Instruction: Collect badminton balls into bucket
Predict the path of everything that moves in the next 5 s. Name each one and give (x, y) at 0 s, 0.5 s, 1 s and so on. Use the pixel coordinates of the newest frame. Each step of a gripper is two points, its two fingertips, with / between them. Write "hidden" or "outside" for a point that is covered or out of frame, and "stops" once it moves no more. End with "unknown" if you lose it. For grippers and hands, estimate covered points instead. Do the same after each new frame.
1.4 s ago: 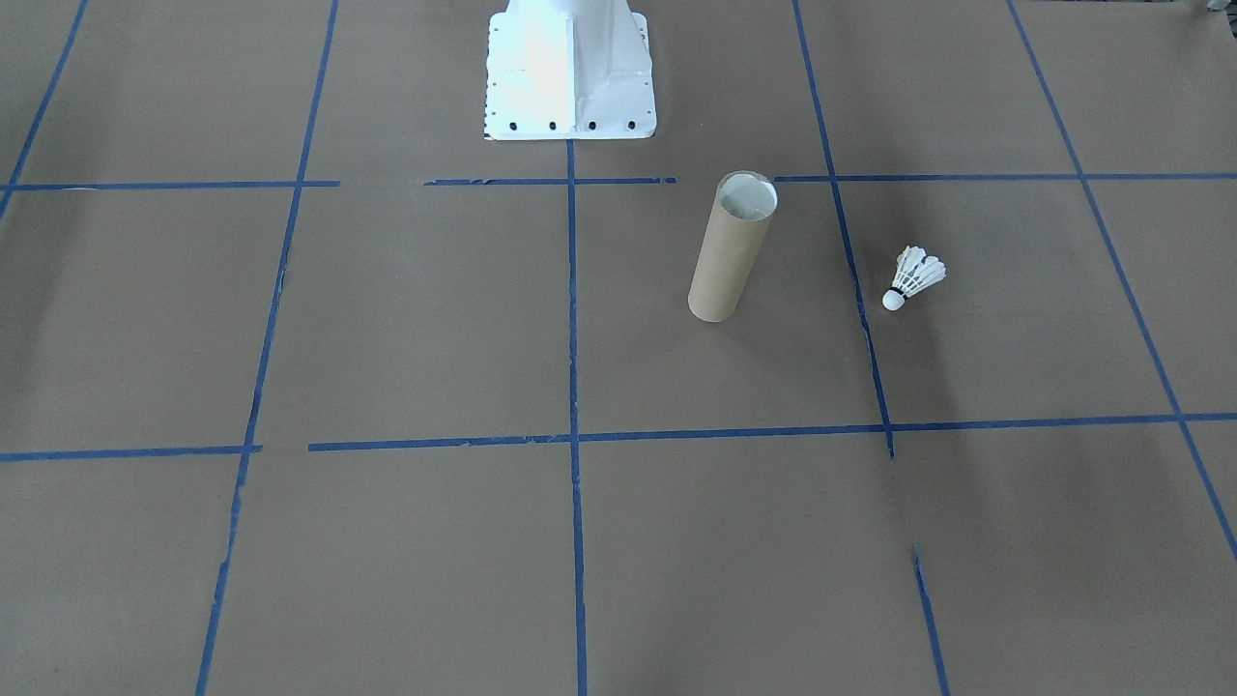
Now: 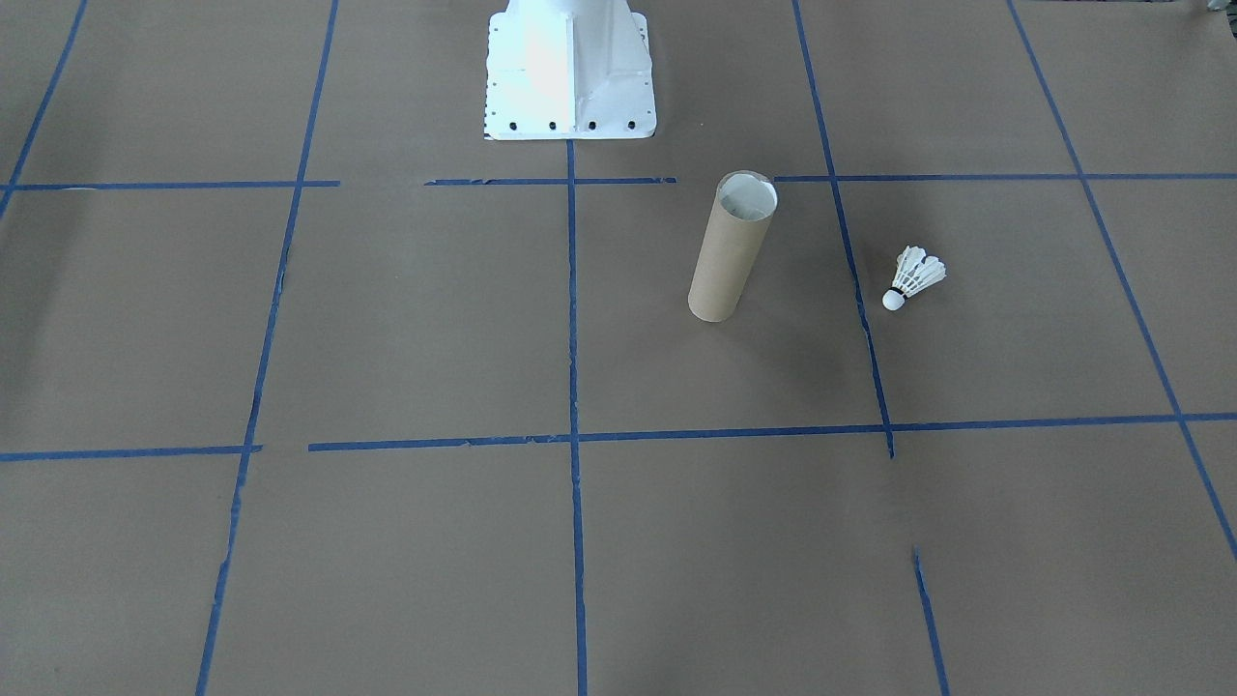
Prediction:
black two-finger gripper: outside outside outside (1086, 218)/(1127, 238) (1044, 221)/(1080, 236) (1001, 226)/(1031, 235) (954, 242)/(970, 245) (925, 255)/(933, 256) (920, 265)/(926, 267) (914, 274)/(920, 278) (912, 260)/(917, 264)

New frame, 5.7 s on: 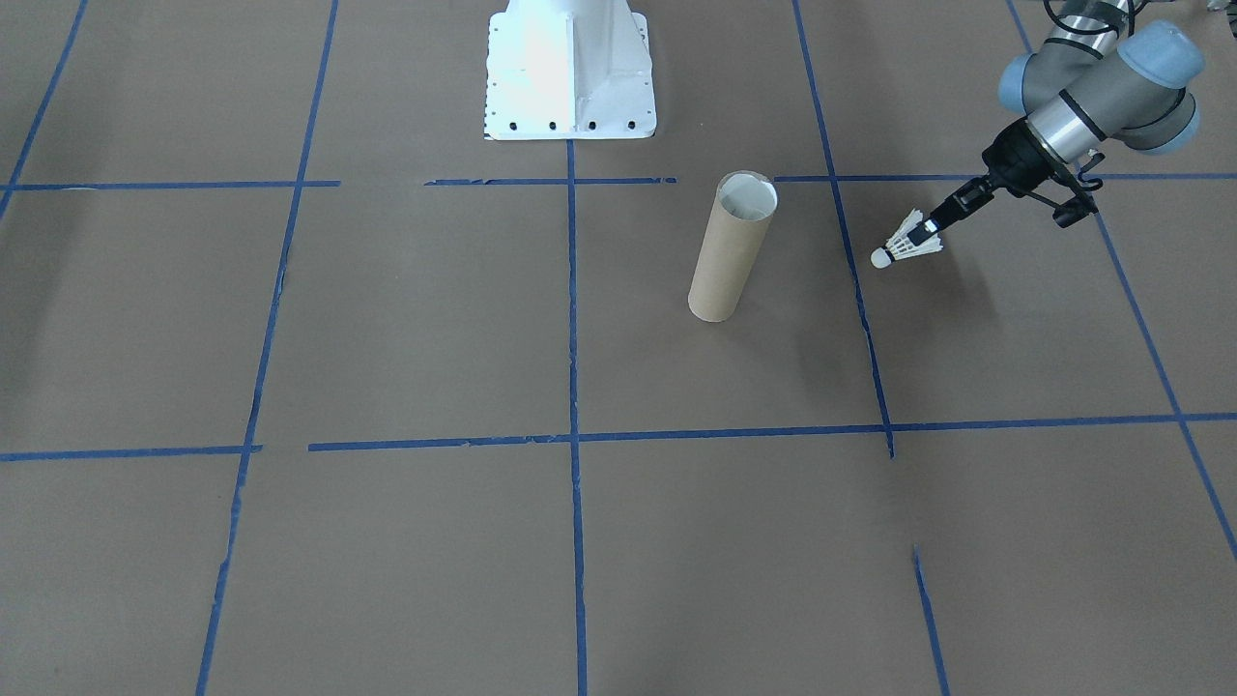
white shuttlecock: (908, 240) (907, 217) (917, 189) (924, 162) (917, 140) (893, 122) (838, 112) (783, 102) (778, 117) (778, 135) (777, 153)
black two-finger gripper: (908, 238)/(912, 242) (907, 215)/(912, 219) (915, 179)/(922, 182) (918, 143)/(927, 147) (905, 114)/(914, 119) (875, 96)/(884, 101) (813, 99)/(821, 102) (751, 102)/(759, 102) (745, 119)/(753, 119) (745, 139)/(755, 137) (743, 155)/(757, 152)

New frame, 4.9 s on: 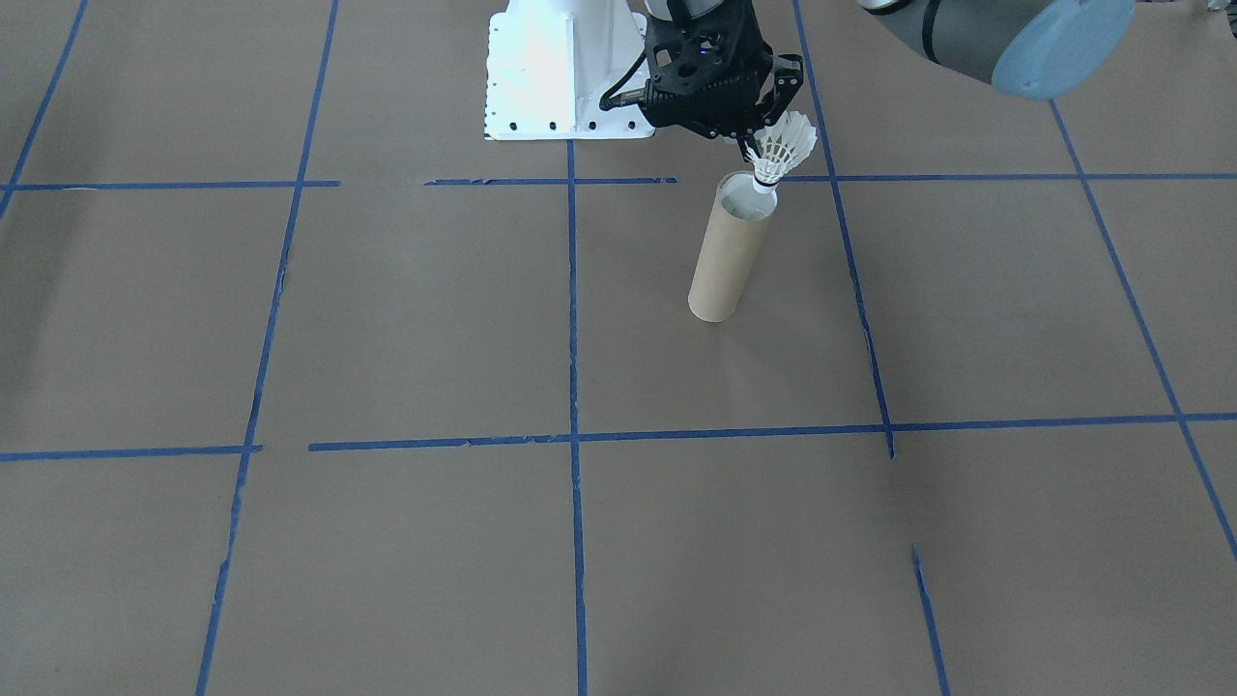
white shuttlecock: (779, 151) (767, 167) (756, 183) (744, 199) stops
black two-finger gripper: (746, 155)/(756, 153) (726, 157)/(764, 151) (706, 159)/(772, 149) (686, 160)/(781, 147) (732, 172)/(836, 171) (792, 186)/(902, 197) (1006, 234)/(1085, 246) (1185, 275)/(1235, 286) outside outside outside

